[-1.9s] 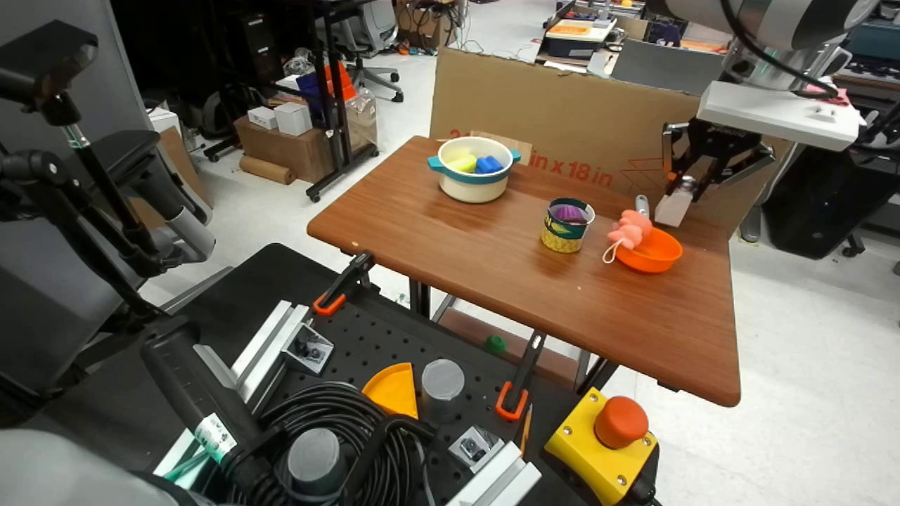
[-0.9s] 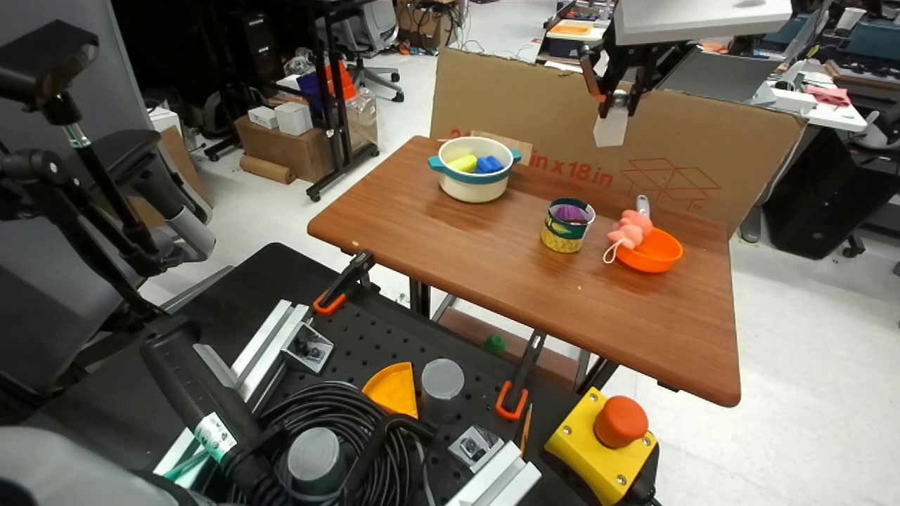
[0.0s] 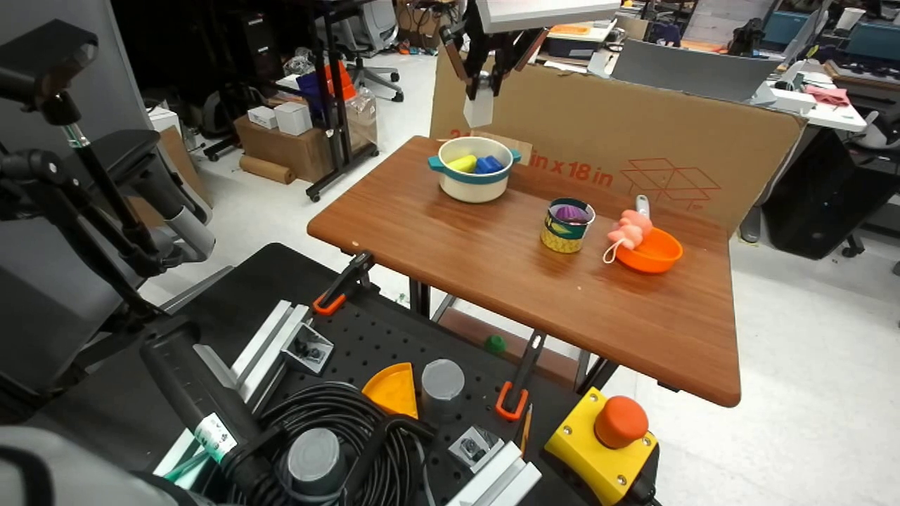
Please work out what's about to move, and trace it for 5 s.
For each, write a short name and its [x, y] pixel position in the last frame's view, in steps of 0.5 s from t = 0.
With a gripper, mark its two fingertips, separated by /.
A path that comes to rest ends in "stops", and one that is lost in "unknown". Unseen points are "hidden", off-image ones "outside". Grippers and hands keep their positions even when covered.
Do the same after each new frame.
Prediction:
white salt shaker: [480, 103] [474, 126] [468, 164] stops
gripper: [492, 92]/[473, 96] [487, 116]/[468, 119] [510, 116]/[465, 125] [540, 100]/[484, 112] [585, 126]/[526, 137] [580, 174]/[523, 181] [587, 181]/[529, 183] [589, 188]/[531, 188] [565, 212]/[509, 209] [566, 213]/[510, 211] [575, 212]/[518, 212]

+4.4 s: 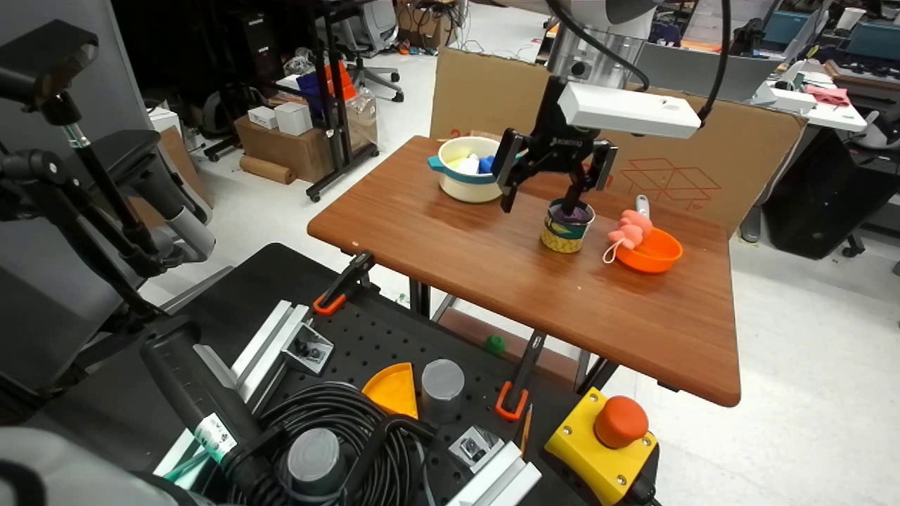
green and yellow can: [567, 226] [567, 226] [568, 225] [568, 224] [565, 222] [565, 219] [577, 212] [550, 180] [523, 148] [503, 132] [498, 134]
purple toy vegetable: [568, 218] [569, 217] [570, 217] [571, 215] [567, 212] [565, 208] [578, 202] [551, 169] [523, 136] [505, 122] [501, 124]
gripper: [564, 213]/[508, 211] [577, 211]/[520, 211] [560, 220]/[504, 221] [560, 218]/[505, 219] [546, 222]/[523, 222] [545, 217]/[540, 217] [560, 206]/[556, 206] [557, 182]/[552, 182] [509, 145]/[505, 146] [490, 130]/[486, 131] [487, 130]/[483, 131]

